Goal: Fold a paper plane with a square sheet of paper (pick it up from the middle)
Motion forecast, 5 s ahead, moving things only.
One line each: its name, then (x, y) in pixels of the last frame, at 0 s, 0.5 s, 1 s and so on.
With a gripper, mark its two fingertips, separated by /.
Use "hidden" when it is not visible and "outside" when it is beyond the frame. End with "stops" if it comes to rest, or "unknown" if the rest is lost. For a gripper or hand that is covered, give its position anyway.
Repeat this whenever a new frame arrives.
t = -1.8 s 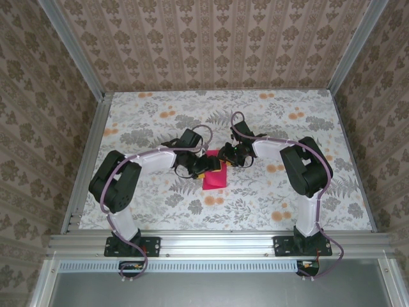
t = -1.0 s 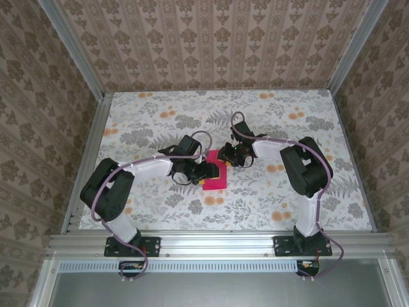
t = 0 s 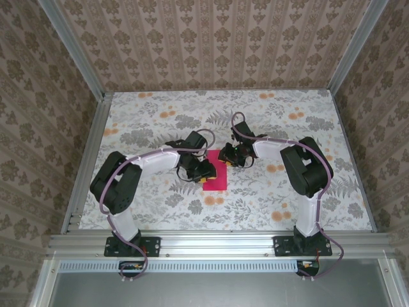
robot's left gripper: (208, 180)/(214, 178) (213, 174)/(222, 171) (214, 171)/(221, 168) (213, 172)/(219, 169) (213, 171)/(218, 169) (213, 172)/(218, 170) (213, 172)/(218, 170) (217, 170)/(221, 168) stops
robot's right gripper: (220, 160)/(225, 163) (220, 160)/(225, 163) (219, 159)/(224, 162) (223, 158)/(229, 161) (227, 171)/(233, 174) (226, 175)/(229, 177) (225, 174)/(227, 174) stops

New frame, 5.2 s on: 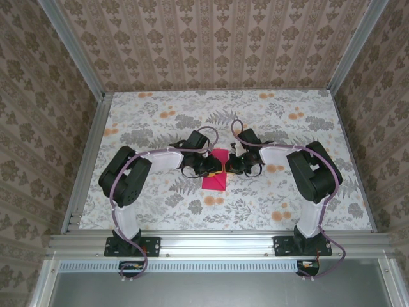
robot's right gripper: (226, 171)/(226, 171) (226, 171)/(226, 171) (226, 170)/(227, 171) (225, 165)/(229, 167) (228, 180)/(231, 181) (224, 184)/(229, 184) (223, 182)/(226, 182) (225, 182)/(226, 182) (224, 179)/(226, 180) (225, 171)/(230, 173) (222, 163)/(226, 165)

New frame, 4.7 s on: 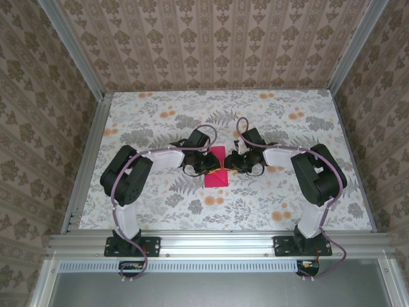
red folded paper: (215, 167) (216, 167) (218, 168) (224, 174) (224, 174) (224, 174) (224, 173) stops
robot's left gripper: (216, 170)/(219, 168) (215, 171)/(218, 169) (216, 171)/(219, 169) (219, 173)/(222, 171) (219, 173)/(222, 171) (219, 173)/(222, 171) (220, 173)/(226, 171) (217, 183)/(224, 181) (217, 186)/(221, 184) stops
robot's right gripper: (224, 167)/(228, 169) (219, 158)/(223, 160) (224, 160)/(228, 162) (228, 166)/(234, 167) (229, 172)/(235, 174) (229, 176)/(233, 177) (231, 176)/(232, 176) stops

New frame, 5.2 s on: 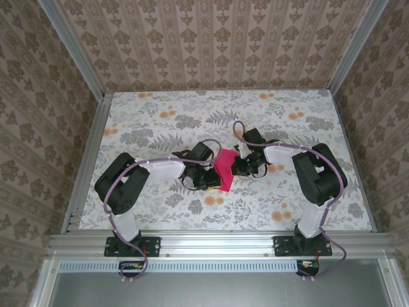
robot's left gripper: (215, 187)/(219, 186) (215, 188)/(219, 187) (217, 183)/(221, 182) (221, 171)/(223, 171) (220, 170)/(222, 170) (218, 173)/(221, 172) stops
robot's right gripper: (232, 174)/(232, 174) (231, 174)/(232, 174) (231, 174)/(231, 174) (231, 173)/(231, 173) (231, 173)/(231, 173) (231, 173)/(231, 173) (230, 172)/(234, 172) (231, 177)/(232, 177) (224, 188)/(226, 188) (226, 188)/(227, 188) (220, 181)/(222, 181)

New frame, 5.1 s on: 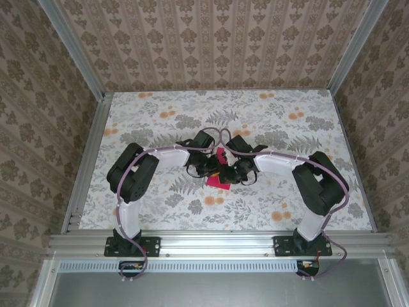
robot's left gripper: (218, 174)/(220, 173) (218, 174)/(220, 173) (218, 174)/(220, 173) (218, 174)/(220, 173) (218, 174)/(220, 173) (216, 171)/(218, 171) (212, 166)/(214, 165) (208, 160)/(210, 159) (217, 169)/(219, 168) stops
robot's right gripper: (221, 182)/(223, 182) (223, 186)/(225, 186) (225, 189)/(227, 189) (220, 181)/(222, 181) (224, 185)/(226, 185) (225, 186)/(226, 186) (225, 186)/(226, 186) (225, 186)/(226, 186) (225, 186)/(225, 186) (224, 184)/(225, 184) (220, 180)/(221, 180)

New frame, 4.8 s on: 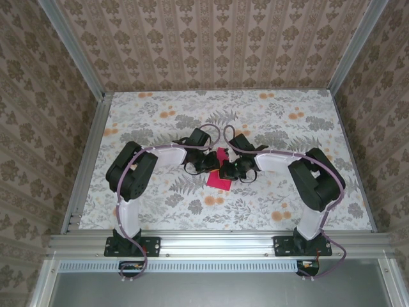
red folded paper: (223, 168) (223, 168) (223, 168) (223, 168) (223, 168) (222, 168) (222, 168) (221, 167) (212, 162) (200, 157) (192, 153)
robot's left gripper: (217, 169)/(218, 168) (217, 169)/(218, 169) (217, 169)/(218, 168) (212, 164)/(219, 160) (212, 170)/(220, 165) (214, 170)/(221, 165) (217, 170)/(221, 168) (219, 168)/(219, 168) (201, 148)/(201, 148) (187, 145)/(187, 145) (203, 158)/(205, 160)
robot's right gripper: (220, 178)/(221, 178) (225, 186)/(226, 186) (233, 194)/(234, 194) (227, 170)/(234, 171) (228, 169)/(231, 170) (232, 170)/(232, 170) (232, 170)/(232, 170) (231, 166)/(237, 169) (239, 150)/(252, 155) (246, 151)/(261, 157) (260, 153)/(275, 161)

